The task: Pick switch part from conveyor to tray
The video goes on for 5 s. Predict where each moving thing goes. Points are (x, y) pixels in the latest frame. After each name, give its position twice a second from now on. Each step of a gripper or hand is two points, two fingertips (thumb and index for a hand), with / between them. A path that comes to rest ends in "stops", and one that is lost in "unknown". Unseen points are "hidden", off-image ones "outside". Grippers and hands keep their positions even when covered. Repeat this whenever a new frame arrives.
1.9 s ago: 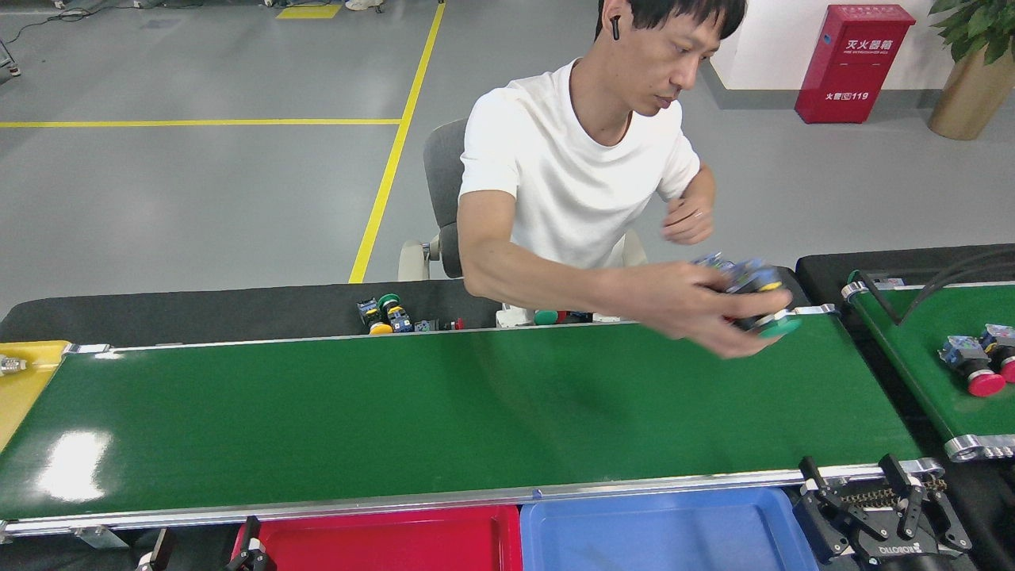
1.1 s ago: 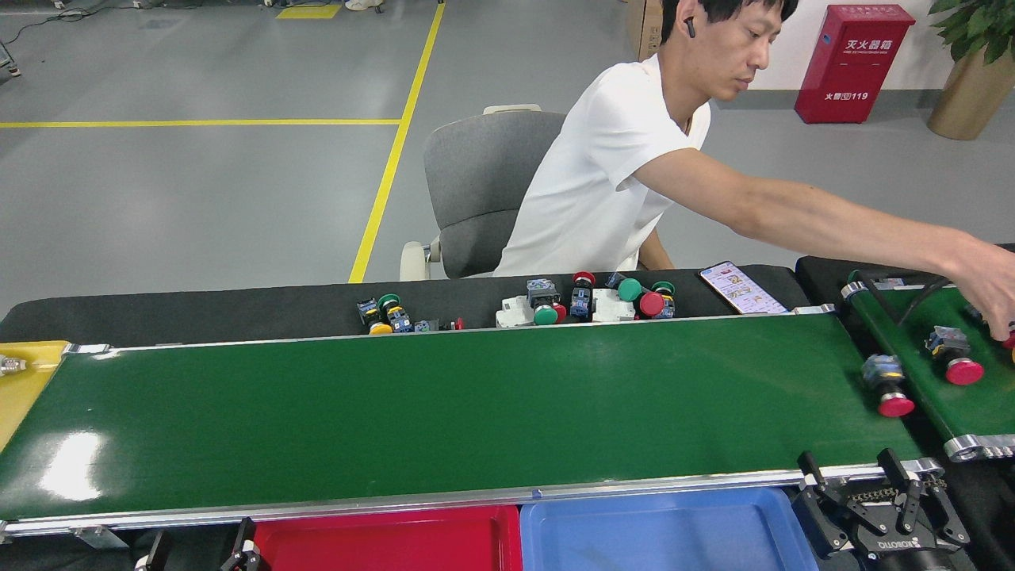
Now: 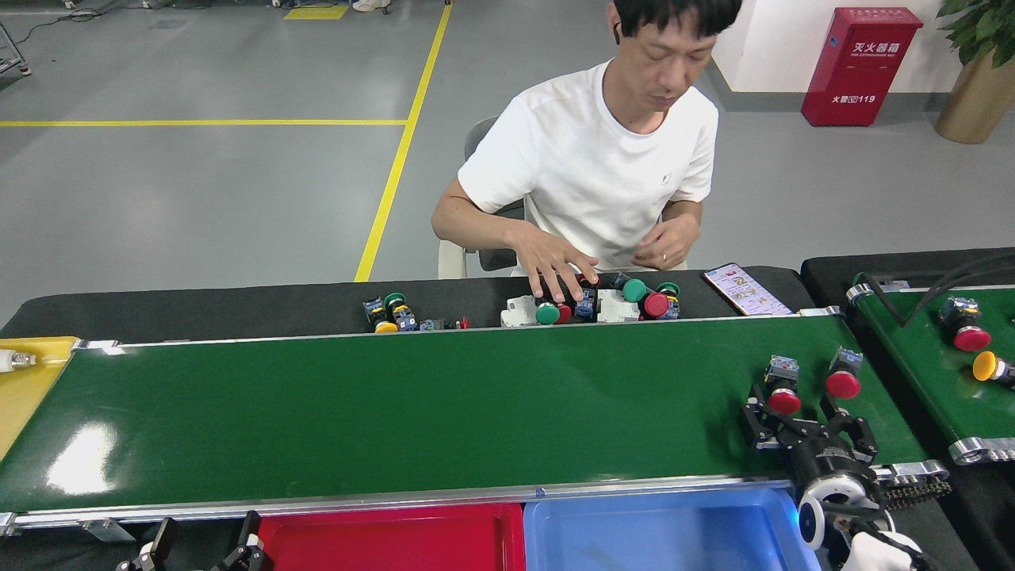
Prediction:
red push-button switch: (782, 385) (752, 384) (638, 442) (447, 549) hidden hidden hidden hidden hidden hidden hidden
red push-button switch: (844, 374) (811, 378) (775, 379) (745, 382) (710, 382) (668, 382) (635, 385) (606, 387) (571, 387) (536, 389) (498, 391)
yellow push-button switch: (999, 370) (978, 373) (945, 376) (855, 396) (817, 417) (771, 418) (736, 420) (706, 419) (688, 414) (662, 435) (566, 502)
red push-button switch: (963, 324) (937, 325) (916, 331) (906, 337) (854, 359) (807, 364) (776, 366) (747, 368) (715, 369) (682, 370) (645, 370)
green push-button switch: hidden (1008, 317) (984, 316) (964, 320) (937, 323) (914, 326) (885, 341) (819, 336) (778, 335) (746, 336) (712, 337)
green push-button switch: (630, 287) (630, 287) (653, 286) (660, 281) (920, 295) (1002, 330) (992, 348) (971, 352) (941, 354) (887, 376) (843, 383)
red push-button switch: (652, 301) (652, 301) (675, 304) (685, 299) (935, 296) hidden hidden (1005, 351) (989, 361) (959, 365) (910, 384)
green push-button switch: (668, 300) (670, 300) (692, 301) (697, 296) (942, 292) hidden (1007, 322) (991, 327) (966, 331) (940, 332) (924, 339)
red push-button switch: (560, 305) (565, 305) (571, 305) (579, 305) (578, 306) (572, 306) (675, 256) hidden (1013, 319) (993, 328) (962, 330)
red push-button switch: (585, 297) (585, 297) (588, 298) (595, 298) (596, 299) (592, 300) (688, 247) hidden hidden (1009, 319) (988, 320)
green push-button switch: (546, 301) (546, 303) (556, 304) (569, 307) (568, 309) (563, 309) (662, 271) hidden hidden hidden hidden
white circuit breaker: (617, 306) (615, 306) (620, 308) (627, 309) (627, 309) (624, 307) (714, 239) hidden hidden hidden hidden
hand on the left: (596, 278)/(582, 297) (614, 294)/(596, 310) (623, 312)/(601, 319) (635, 317)/(605, 320) (624, 300)/(608, 320) (616, 298)/(612, 319) (713, 247)/(703, 272) (940, 266)/(951, 267) outside (1004, 305)/(1013, 301) (833, 284)/(848, 278)
hand on the right: (641, 243)/(636, 255) (632, 295)/(646, 316) (642, 307)/(662, 317) (664, 270)/(664, 300) (886, 291)/(928, 298) (965, 287)/(1009, 275) (724, 264)/(714, 264) outside outside outside outside
robot's left gripper: (179, 523)/(256, 517) (166, 520)/(245, 508) (183, 518)/(260, 512) (185, 518)/(261, 512) (181, 520)/(258, 513) (177, 527)/(254, 519) (178, 526)/(255, 519) (238, 488)/(313, 494) (318, 454)/(387, 475) (320, 458)/(388, 480) (344, 444)/(410, 469)
robot's right gripper: (819, 396)/(760, 390) (754, 372)/(747, 372) (638, 428)/(631, 432) (483, 507)/(436, 565) (603, 406)/(547, 427) (829, 453)/(755, 461) (813, 447)/(740, 451) (730, 420)/(667, 428) (712, 403)/(651, 410) (668, 394)/(637, 402) (539, 479)/(493, 523)

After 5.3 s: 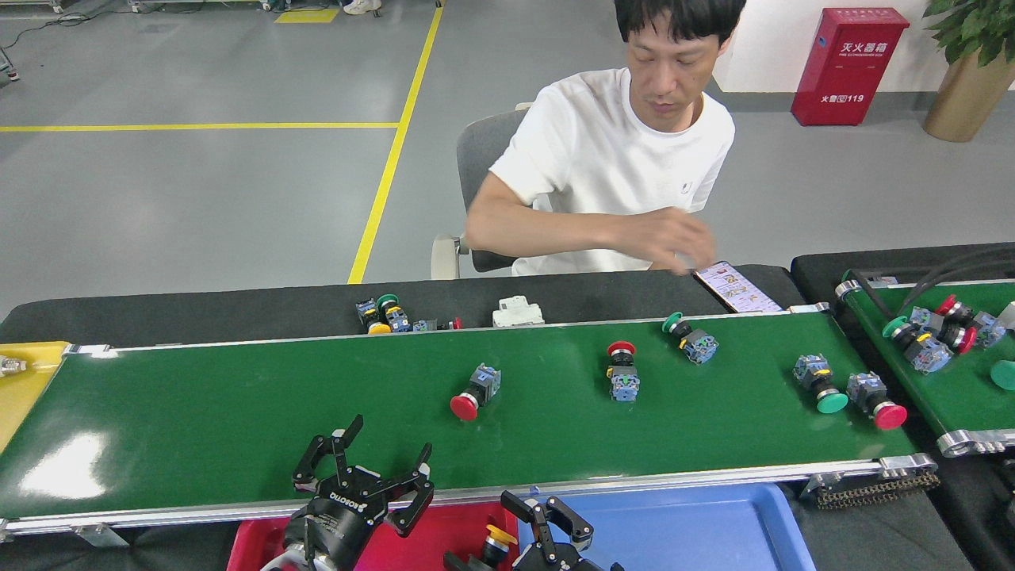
red push-button switch: (474, 392) (433, 395) (396, 398) (400, 382) (349, 497) (297, 541) (285, 548) (282, 550) hidden hidden hidden
yellow push-button switch: (493, 550) (449, 542) (446, 542) (455, 539) (466, 537) (463, 539) (460, 538) stops
red push-button switch: (622, 371) (583, 371) (543, 373) (525, 374) (507, 376) (468, 378) (429, 381) (388, 384) (348, 387) (318, 415) (302, 485)
green push-button switch: (690, 338) (651, 338) (613, 338) (596, 341) (576, 345) (558, 374) hidden hidden hidden hidden hidden
green push-button switch: (820, 384) (779, 382) (740, 382) (722, 387) (705, 395) (666, 397) (626, 397) (585, 398) (542, 399) (507, 401) (479, 403)
red push-button switch: (875, 400) (835, 401) (794, 401) (776, 408) (758, 419) (717, 419) (677, 420) (635, 420) (590, 419) (554, 422) (525, 425)
green push-button switch: (915, 344) (837, 365) (808, 366) (793, 373) (779, 384) (741, 384) (702, 384) (661, 383) (618, 383) (585, 385) (559, 389)
red push-button switch: (942, 328) (916, 332) (898, 338) (856, 360) (857, 404) (821, 411) (780, 410) (738, 407) (694, 406) (660, 409) (633, 412)
red push-button switch: (971, 320) (930, 314) (909, 322) (918, 335) (893, 370) (845, 377) (806, 377) (764, 376) (719, 373) (684, 373) (656, 373)
green push-button switch: (1012, 371) (981, 363) (942, 362) (936, 376) (922, 418) (879, 432) (838, 433) (795, 431) (750, 428) (721, 422) (706, 414)
white circuit breaker: (1012, 317) (992, 321) (959, 325) (953, 330) (960, 350) (938, 355) (878, 362) (814, 364) (762, 360) (727, 361) (702, 362)
white circuit breaker: (517, 312) (510, 312) (505, 306) (533, 300) (912, 289) (1009, 336) (992, 347) (961, 343) (920, 338) (890, 345) (862, 361)
yellow push-button switch: (373, 317) (371, 319) (380, 317) (414, 314) (425, 312) (444, 313) (554, 309) (714, 286) (886, 289) (956, 343) (938, 350)
green push-button switch: (393, 312) (394, 316) (409, 314) (441, 311) (454, 308) (468, 308) (575, 302) (732, 272) (907, 270) (983, 329) (963, 337)
red push-button switch: (436, 325) (431, 325) (428, 322) (465, 311) (481, 310) (489, 308) (593, 301) (744, 268) (917, 261) (1005, 320) (992, 332)
hand on the left: (695, 266)/(714, 259) (409, 317)/(383, 331) (448, 322)/(412, 330) (476, 297)/(458, 319) (486, 294)/(461, 320) (504, 302)/(481, 318) (608, 300)/(586, 313) (759, 263)/(743, 285) (907, 252)/(920, 266) (873, 265)/(905, 263) (713, 185)/(709, 208)
hand on the right: outside (552, 228)/(538, 241) (502, 286)/(505, 300) (543, 282)/(549, 300) (906, 277)/(924, 274) (870, 248)/(890, 248) (792, 248)/(812, 259) (749, 252)/(767, 270) (743, 258)/(755, 275) (748, 261)/(752, 276) (735, 243)/(732, 270)
robot's left gripper: (364, 422)/(427, 448) (376, 410)/(436, 437) (394, 380)/(427, 393) (408, 377)/(412, 379) (339, 511)/(383, 540) (251, 508)/(321, 525) (150, 531)/(228, 526) (270, 422)/(338, 434) (316, 390)/(376, 401) (335, 380)/(340, 381) (307, 488)/(316, 490)
robot's right gripper: (504, 499)/(452, 553) (647, 429)/(590, 453) (740, 433)/(676, 445) (645, 358)/(588, 370) (580, 349)/(568, 352) (572, 354)/(566, 357) (521, 500)/(487, 566) (564, 424)/(520, 469) (710, 447)/(648, 459) (712, 430)/(648, 437) (637, 403)/(628, 405)

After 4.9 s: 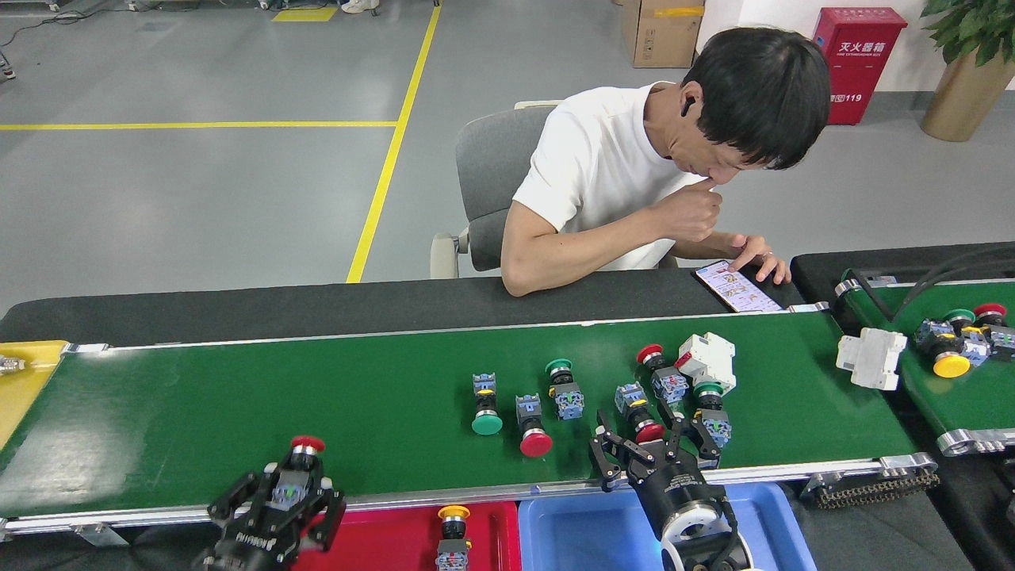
red push-button switch: (297, 471) (326, 543) (338, 547) (337, 547) (335, 548) (336, 547) (341, 544) stops
green push-button switch: (485, 403) (454, 405) (415, 408) (383, 410) (339, 413) (305, 405) (290, 395) (305, 461) (319, 541) (297, 557) (295, 559)
red push-button switch: (531, 425) (498, 427) (459, 430) (425, 432) (382, 436) (356, 431) (342, 423) (318, 439) (277, 442) (237, 446) (198, 449)
green push-button switch: (565, 389) (535, 390) (498, 394) (465, 395) (423, 398) (387, 399) (366, 398) (335, 399) (297, 403) (261, 407) (223, 410)
red push-button switch: (638, 412) (615, 412) (560, 476) (504, 555) hidden hidden hidden hidden hidden hidden hidden
red push-button switch: (661, 373) (633, 376) (598, 379) (567, 381) (526, 382) (490, 382) (465, 384) (433, 385) (397, 388) (362, 391) (325, 394)
green push-button switch: (712, 414) (679, 416) (644, 422) (611, 424) (567, 425) (529, 425) (500, 427) (466, 428) (428, 433) (391, 437) (353, 439)
white circuit breaker: (707, 362) (679, 365) (644, 367) (613, 370) (572, 370) (536, 370) (512, 373) (481, 374) (446, 377) (411, 380) (375, 382)
white circuit breaker: (871, 358) (829, 370) (798, 373) (768, 374) (725, 374) (688, 373) (659, 374) (637, 405) (666, 502) (672, 568) hidden
yellow push-button switch: (942, 349) (918, 354) (849, 377) (819, 379) (776, 377) (741, 378) (719, 379) (690, 382) (653, 386) (618, 388) (582, 389)
green push-button switch: (967, 336) (944, 340) (912, 345) (875, 353) (843, 357) (807, 358) (784, 362) (757, 365) (725, 369) (691, 370) (657, 371)
red push-button switch: (996, 332) (976, 336) (949, 341) (927, 356) (887, 380) (866, 401) (842, 407) (814, 412) (780, 416) (743, 418) (707, 419)
hand on the left: (712, 182)/(709, 206) (715, 194)/(710, 216) (714, 211)/(708, 237) (722, 277)/(718, 293) (718, 276)/(715, 293) (719, 276)/(715, 292) (724, 279)/(721, 295) stops
hand on the right: (734, 243)/(731, 268) (739, 246)/(736, 276) (737, 247)/(736, 278) (736, 254)/(742, 285) outside outside outside outside outside outside outside
robot's left gripper: (310, 447)/(317, 448) (261, 531)/(332, 548) (111, 547)/(193, 536) (141, 498)/(219, 493) (261, 437)/(327, 451) (283, 394)/(341, 406) (303, 384)/(305, 385) (313, 476)/(316, 477) (293, 512)/(361, 541) (125, 549)/(206, 542) (135, 498)/(214, 493)
robot's right gripper: (639, 404)/(629, 406) (619, 402)/(617, 403) (560, 472)/(550, 479) (505, 503)/(451, 560) (738, 445)/(673, 455) (738, 394)/(675, 400) (656, 364)/(632, 368) (623, 356)/(620, 357) (685, 468)/(664, 494) (734, 469)/(693, 509) (789, 437)/(730, 446)

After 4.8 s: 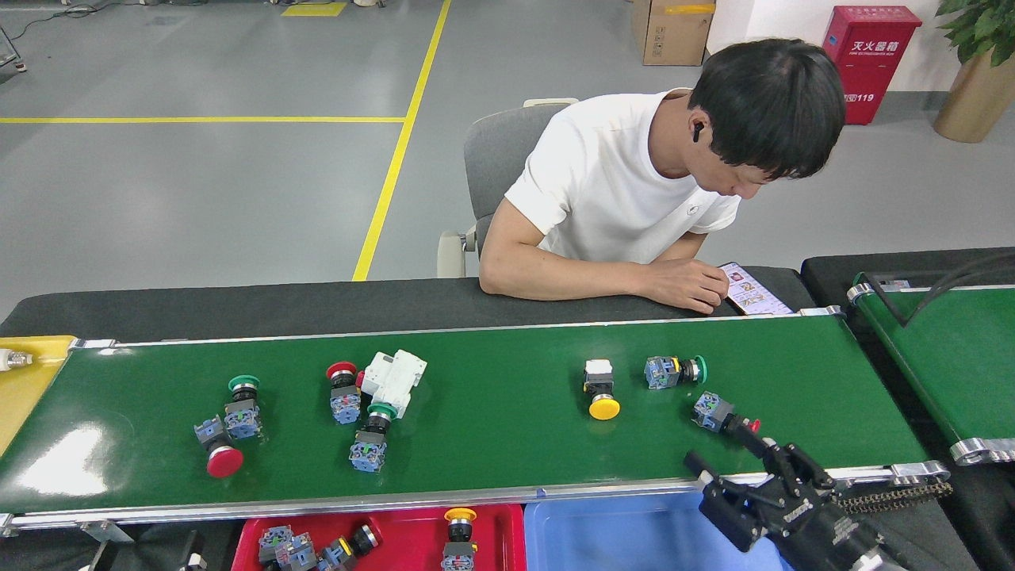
red push-button switch: (276, 549) (272, 550) (275, 548) (278, 545) (280, 544) (281, 544) (282, 544) (280, 545) (271, 551) (256, 558) (251, 562)
green push-button switch: (298, 558) (292, 559) (296, 556) (300, 554) (303, 555) (303, 555) (303, 555) (299, 556) (289, 559) (276, 565) (273, 567)
red push-button switch: (217, 446) (177, 447) (155, 418) (173, 451) (295, 520) (327, 541) (328, 542) (326, 544) (317, 549) (306, 554) (303, 558)
green push-button switch: (243, 408) (203, 410) (187, 399) (212, 429) (335, 506) (404, 552) (415, 556) (414, 555) (408, 558) (397, 560) (397, 562)
red push-button switch: (344, 392) (303, 396) (272, 395) (241, 394) (207, 395) (174, 395) (141, 396) (104, 400) (49, 413) hidden hidden
green push-button switch: (373, 438) (330, 441) (295, 441) (263, 440) (226, 441) (190, 442) (155, 443) (117, 445) (61, 459) (14, 462) hidden
white circuit breaker: (393, 381) (354, 384) (322, 384) (291, 384) (258, 384) (225, 385) (192, 385) (155, 389) (103, 400) (48, 418) (13, 422)
yellow push-button switch: (599, 389) (561, 390) (528, 392) (497, 393) (463, 395) (430, 396) (397, 398) (359, 399) (311, 406) (260, 406) (236, 444)
green push-button switch: (674, 371) (636, 371) (604, 373) (575, 375) (542, 377) (510, 379) (477, 379) (442, 382) (395, 386) (344, 392) (303, 398)
red push-button switch: (725, 419) (685, 419) (650, 420) (623, 422) (602, 423) (517, 496) hidden hidden hidden hidden hidden
hand on the left: (726, 278)/(725, 295) (724, 278)/(722, 295) (727, 279)/(724, 295) (732, 279)/(728, 296) (734, 279)/(731, 298) (736, 279)/(734, 297) (740, 284)/(737, 302) (738, 285)/(735, 303) (726, 284)/(720, 299) (707, 281)/(702, 296) (706, 282)/(698, 295)
robot's left gripper: (119, 545)/(200, 537) (145, 466)/(220, 459) (158, 405)/(192, 402) (186, 413)/(198, 413) (344, 509)/(359, 518) (276, 512)/(344, 541) (123, 559)/(200, 551) (158, 525)/(235, 524) (258, 439)/(324, 449) (256, 396)/(303, 400) (246, 418)/(250, 418)
robot's right gripper: (741, 433)/(693, 456) (828, 452)/(765, 458) (708, 418)/(651, 431) (620, 411)/(607, 415) (600, 412)/(590, 416) (536, 469)/(508, 498) (500, 477)/(453, 534) (804, 387)/(740, 392) (855, 442)/(785, 443) stops

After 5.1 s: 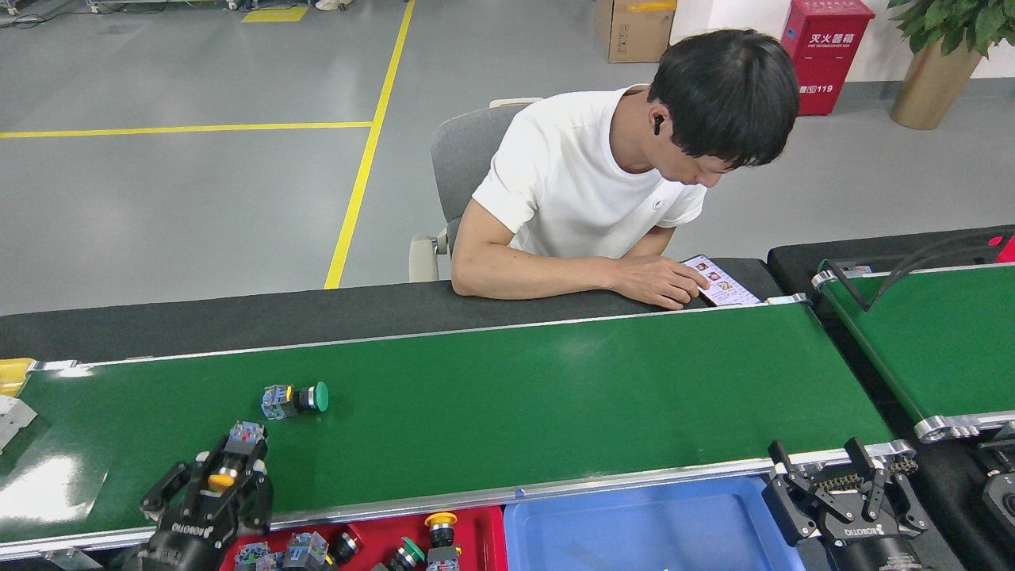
yellow push-button switch: (442, 546) (444, 546) (444, 546) (439, 547) (409, 556) (390, 560) (388, 560) (393, 559) (415, 554) (448, 545) (457, 542)
red push-button switch: (333, 552) (338, 552) (339, 554) (336, 555) (312, 564) (296, 568) (294, 569) (300, 569) (319, 563) (346, 551) (355, 547)
green push-button switch: (398, 563) (400, 563) (400, 563) (395, 564) (370, 568) (354, 569) (352, 569) (357, 569) (375, 566) (404, 561) (412, 558)
yellow push-button switch: (233, 455) (277, 560) (274, 566) (274, 566) hidden hidden hidden hidden hidden hidden (292, 558)
green push-button switch: (295, 400) (263, 402) (226, 406) (178, 414) (82, 442) (28, 442) (21, 428) (46, 428) (150, 464) (323, 524) (377, 557)
hand on the left: (707, 282)/(698, 295) (710, 282)/(703, 297) (710, 283)/(702, 297) (702, 282)/(693, 295) (652, 271)/(645, 284) (622, 266)/(617, 279) (615, 263)/(611, 277) (617, 258)/(614, 272) (655, 263)/(650, 276) (710, 273)/(705, 286) (722, 277)/(718, 289)
robot's left gripper: (247, 439)/(251, 439) (265, 562)/outside (188, 559)/outside outside/(141, 565) outside/(76, 474) outside/(46, 441) (5, 453)/(12, 452) (43, 447)/(48, 446) (136, 500)/(142, 501) (321, 564)/outside (287, 545)/outside
robot's right gripper: (852, 442)/(782, 444) (850, 444)/(780, 445) (845, 443)/(775, 447) (844, 443)/(775, 447) (844, 455)/(777, 455) (824, 449)/(760, 455) (815, 440)/(752, 448) (814, 441)/(752, 449) (818, 441)/(755, 449) (835, 438)/(770, 442) (791, 419)/(727, 429)

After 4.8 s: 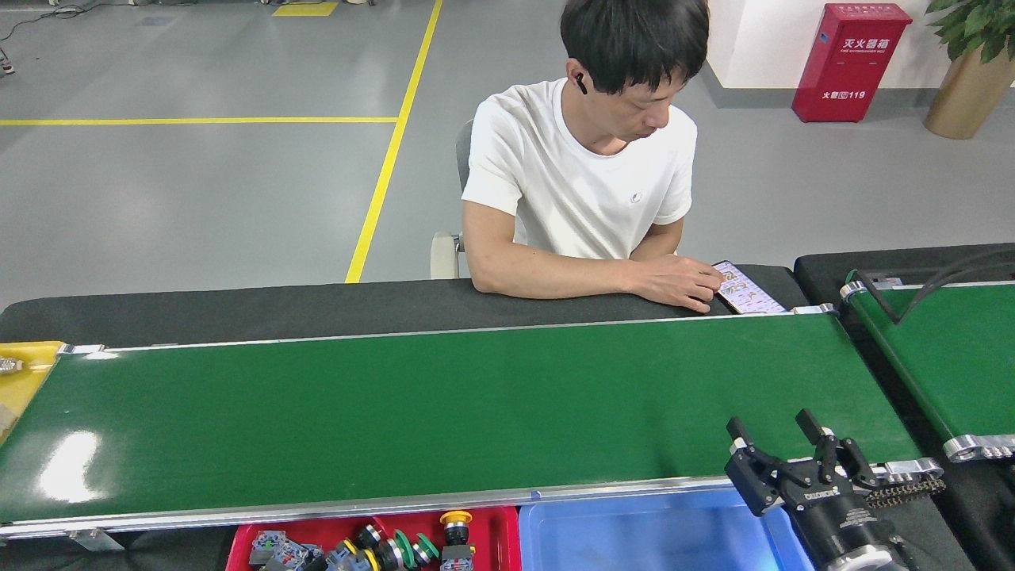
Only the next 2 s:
red push-button switch: (266, 552) (266, 552) (270, 550) (291, 540) (301, 535)
yellow push-button switch: (457, 542) (457, 542) (458, 542) (473, 540) (481, 539)
red push-button switch: (355, 547) (354, 547) (357, 546) (375, 537) (383, 533)
green push-button switch: (282, 565) (282, 565) (285, 564) (304, 556) (313, 551)
red push-button switch: (314, 563) (314, 563) (317, 561) (335, 554) (344, 549)
green push-button switch: (412, 558) (412, 558) (414, 557) (429, 553) (437, 551)
white circuit breaker: (2, 420) (1, 420) (3, 419) (19, 405) (30, 398)
yellow push-button switch: (292, 558) (292, 558) (295, 557) (315, 548) (324, 543)
green push-button switch: (385, 555) (363, 560) (348, 564) (366, 561) (375, 559)
hand on the left: (723, 278)/(718, 289) (721, 277)/(718, 289) (724, 274)/(721, 287) (673, 276)/(666, 287) (477, 339)/(462, 356)
robot's left gripper: (307, 559)/outside (168, 538)/(242, 556) (153, 523)/(226, 516) (206, 513)/(278, 504) (209, 509)/(282, 499)
robot's right gripper: (797, 416)/(734, 424) (774, 414)/(710, 421) (797, 417)/(731, 422) (845, 441)/(775, 441) (870, 490)/(796, 488)

